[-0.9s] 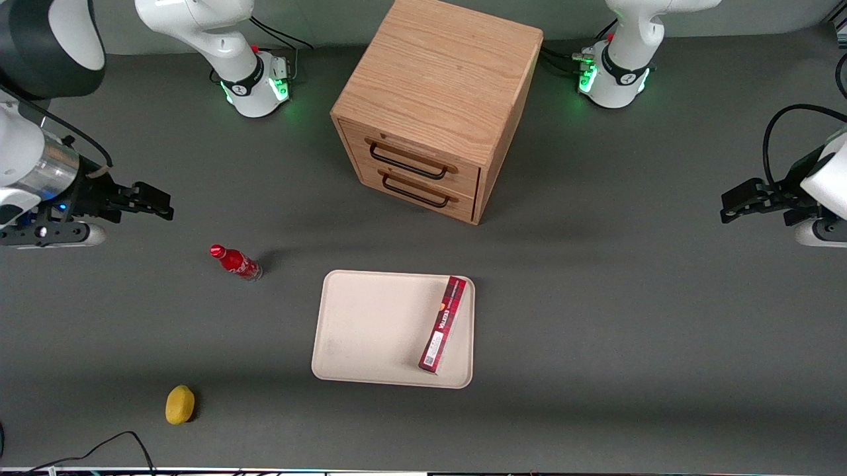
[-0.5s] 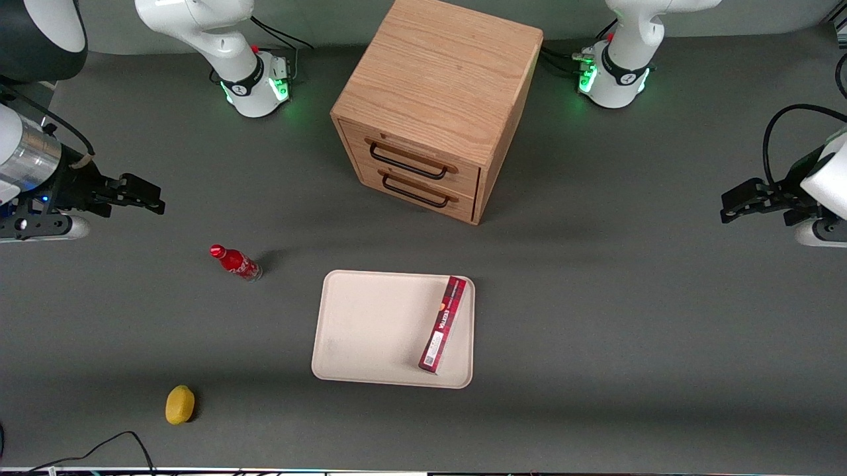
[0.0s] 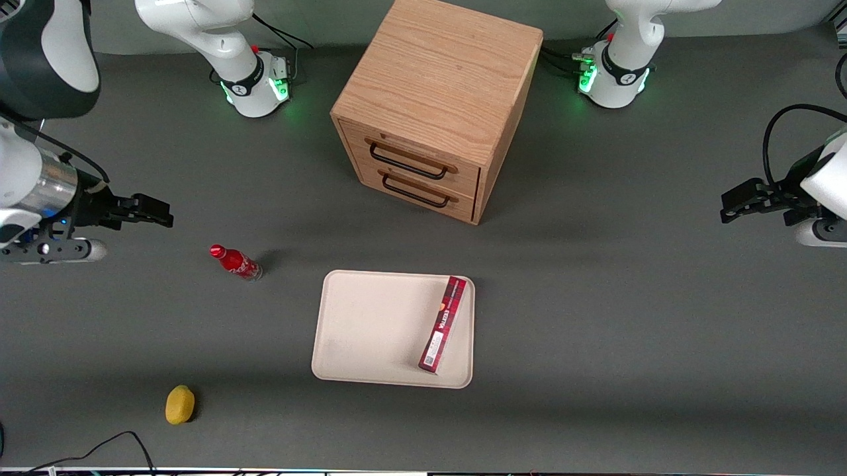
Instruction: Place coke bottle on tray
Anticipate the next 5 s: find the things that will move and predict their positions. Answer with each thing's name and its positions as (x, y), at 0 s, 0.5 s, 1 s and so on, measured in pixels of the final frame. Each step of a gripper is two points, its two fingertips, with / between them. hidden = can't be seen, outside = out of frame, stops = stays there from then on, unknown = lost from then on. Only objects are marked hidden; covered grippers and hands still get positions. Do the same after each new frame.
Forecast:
red coke bottle: (237, 262) (237, 262) (237, 262) (237, 262) (217, 244) (186, 217) (161, 195) (239, 267) (291, 306) (321, 327) (329, 335)
left gripper: (168, 208)/(172, 222) (203, 227)/(206, 239) (224, 227)/(225, 239) (224, 235)/(223, 248) (200, 219)/(200, 233) (164, 192)/(167, 205) (133, 168)/(139, 182) (228, 249)/(227, 260) (289, 291)/(286, 301) (323, 309)/(321, 320) (330, 308)/(328, 319)

